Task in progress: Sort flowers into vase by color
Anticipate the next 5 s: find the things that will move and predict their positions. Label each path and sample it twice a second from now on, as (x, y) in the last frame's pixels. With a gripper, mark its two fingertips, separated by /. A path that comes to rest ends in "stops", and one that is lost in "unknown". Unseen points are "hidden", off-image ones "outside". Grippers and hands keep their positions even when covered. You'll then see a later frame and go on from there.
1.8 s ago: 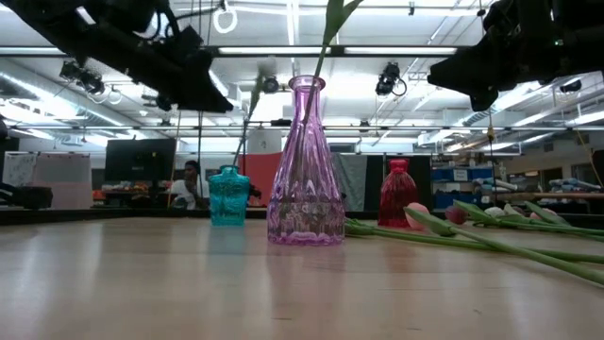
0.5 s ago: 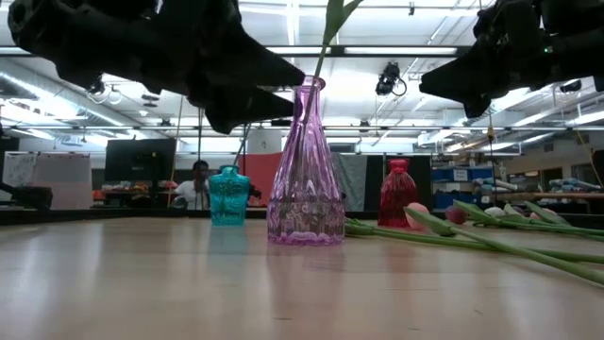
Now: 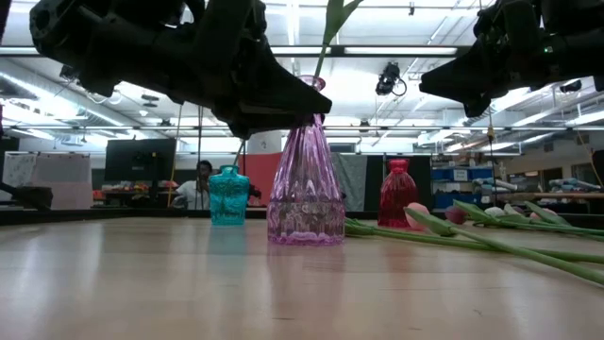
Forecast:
purple glass vase: (306, 168) (314, 162) (328, 154) (330, 165) (326, 179) (326, 183) stops
pink tulip: (322, 61) (322, 64) (331, 78) (339, 99) (342, 113) (338, 113) stops
pink tulip: (489, 243) (489, 243) (489, 243) (489, 243) (489, 243) (489, 243) (489, 243) (489, 243) (477, 239) (458, 233) (438, 227)
robot's left gripper: (324, 119)/(330, 106) (325, 113)/(332, 107) (334, 110)/(344, 106) (335, 142)/(345, 139) (334, 148)/(345, 145) (330, 152)/(349, 148) (312, 139)/(335, 137) (334, 176)/(361, 150) (412, 199)/(449, 189) (428, 227)/(470, 221) (431, 245)/(440, 245)

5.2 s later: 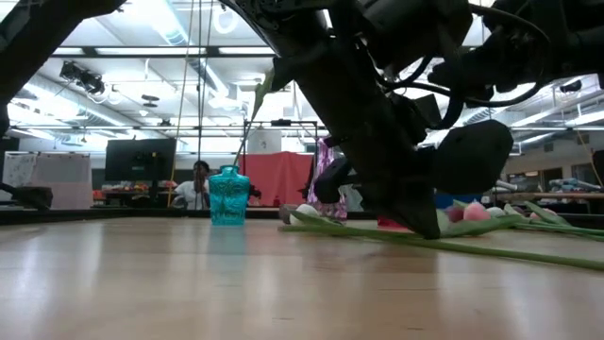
pink tulip: (404, 225) (398, 158) (316, 110) (336, 61) (402, 51) (419, 42) (410, 63) (400, 84) (397, 78) (341, 31) (320, 38)
robot's left gripper: (429, 244)/(431, 245) (396, 147)/(396, 147) (345, 100)/(345, 100) (352, 45)/(352, 45) (409, 45)/(409, 45) (414, 50)/(415, 49) (408, 69)/(426, 54) (401, 65)/(416, 55) (400, 30)/(401, 29) outside outside
robot's right gripper: (433, 71)/(428, 78) (461, 49)/(453, 59) (478, 65)/(467, 75) (448, 61)/(438, 72) (422, 57)/(414, 68) (425, 39)/(410, 57) (418, 55)/(406, 72) (417, 44)/(405, 64) (432, 19)/(419, 42) (448, 34)/(435, 55) (447, 34)/(434, 54)

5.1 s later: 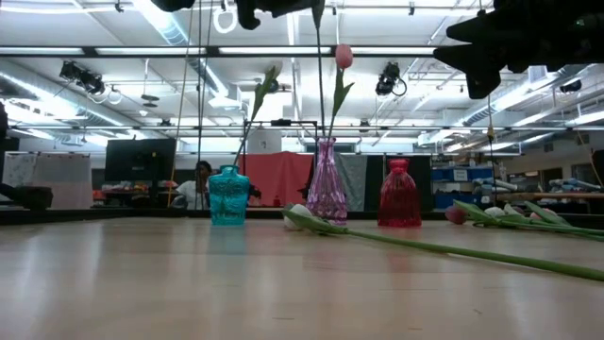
pink tulip: (335, 111) (334, 105) (333, 99) stops
pink tulip: (319, 42) (320, 56) (321, 72) (324, 100) (332, 115) stops
white tulip: (421, 245) (421, 245) (421, 245) (421, 245) (421, 245) (421, 245) (421, 245) (421, 245) (421, 243) (421, 243) (407, 241)
robot's left gripper: (316, 2)/(318, 0) (320, 17)/(322, 16) (317, 47)/(319, 45) (324, 84)/(327, 82) (305, 75)/(321, 71) (303, 103)/(323, 89) (338, 193)/(357, 178) (340, 181)/(350, 177) (315, 217)/(347, 205) (318, 240)/(352, 227) (319, 240)/(340, 233)
robot's right gripper: (447, 34)/(434, 54) (447, 34)/(434, 54) (447, 34)/(434, 54) (448, 32)/(435, 53) (448, 37)/(435, 56) (449, 39)/(435, 58) (451, 44)/(437, 61) (445, 55)/(434, 70) (442, 69)/(431, 81) (433, 94)/(423, 102) (428, 95)/(418, 104)

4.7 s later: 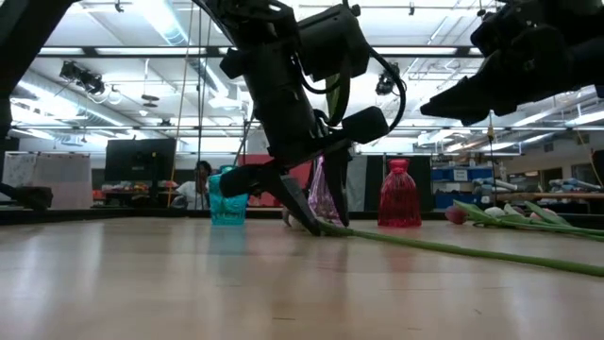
white tulip: (421, 244) (398, 239) (364, 224) (299, 158) (272, 63) (250, 59) (236, 65) (229, 70) (230, 78) (231, 90) (238, 115)
robot's left gripper: (315, 240)/(343, 231) (322, 239)/(335, 235) (338, 194)/(338, 193) (323, 125)/(323, 125) (288, 23)/(288, 23) (262, 34)/(262, 34) (228, 38)/(228, 38) (226, 45)/(226, 45) (227, 48)/(227, 48) (229, 69)/(229, 69) (229, 99)/(232, 98)
robot's right gripper: (430, 103)/(421, 110) (429, 92)/(418, 102) (429, 93)/(418, 103) (428, 104)/(419, 112) (428, 98)/(419, 108) (428, 97)/(419, 107) (424, 97)/(417, 106) (422, 101)/(417, 110) (421, 100)/(417, 109) stops

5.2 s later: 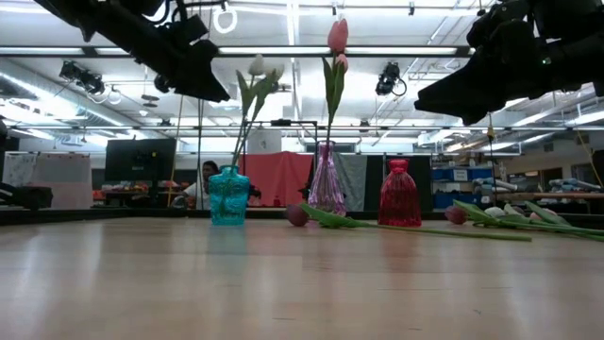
pink tulip: (332, 98) (332, 98) (332, 98) (332, 98) (332, 98) (332, 98) (332, 98) (332, 98) (334, 102) (337, 107) (339, 111)
dark red tulip: (389, 227) (389, 227) (389, 227) (375, 230) (296, 235) (264, 235) (259, 233) (294, 189) (340, 136) (380, 93) (411, 59)
robot's left gripper: (222, 102)/(230, 100) (245, 110)/(252, 100) (289, 149)/(302, 134) (275, 153)/(286, 142) (255, 177)/(269, 162) (260, 216)/(279, 207) (278, 235)/(296, 235) (291, 205)/(292, 205) (400, 100)/(401, 100) (409, 45)/(409, 44) (414, 38)/(415, 37)
robot's right gripper: (419, 96)/(415, 105) (421, 139)/(418, 146) (395, 189)/(399, 190) (374, 231)/(381, 227) (343, 155)/(344, 173) (387, 142)/(388, 145) (404, 130)/(405, 132) (433, 121)/(433, 124) (462, 109)/(465, 112) (459, 96)/(462, 100) (459, 97)/(462, 101)

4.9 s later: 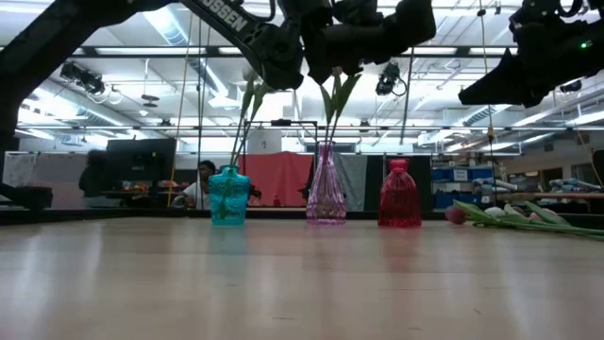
dark red tulip: (412, 59) (409, 62) (413, 79) (420, 94) (427, 106) (429, 106) (428, 106) (428, 106) (426, 106) (424, 106) (341, 104)
red glass vase: (399, 195) (399, 195) (399, 195) (399, 195) (399, 195) (399, 195) (399, 195) (399, 195) (399, 195) (395, 195) (370, 194)
dark red tulip: (524, 225) (524, 225) (524, 225) (524, 225) (524, 225) (524, 225) (524, 225) (524, 225) (518, 225) (505, 183) (517, 185)
white tulip: (543, 224) (543, 224) (543, 224) (543, 224) (543, 224) (543, 224) (543, 224) (543, 224) (540, 225) (527, 180) (545, 179)
robot's left gripper: (416, 33)/(417, 33) (414, 47)/(415, 46) (419, 64)/(419, 64) (421, 91)/(428, 90) (409, 95)/(426, 94) (438, 154)/(451, 152) (375, 138)/(381, 134) (330, 137)/(334, 132) (312, 140)/(314, 134) (312, 136)/(312, 127) (313, 134)/(313, 125)
robot's right gripper: (460, 97)/(462, 101) (459, 97)/(462, 100) (458, 92)/(460, 97) (459, 94)/(460, 98) (461, 101)/(463, 105) (472, 151)/(479, 155) (493, 220)/(504, 220) (495, 211)/(507, 208) (508, 232)/(512, 231) (507, 179)/(507, 179) (560, 168)/(560, 169)

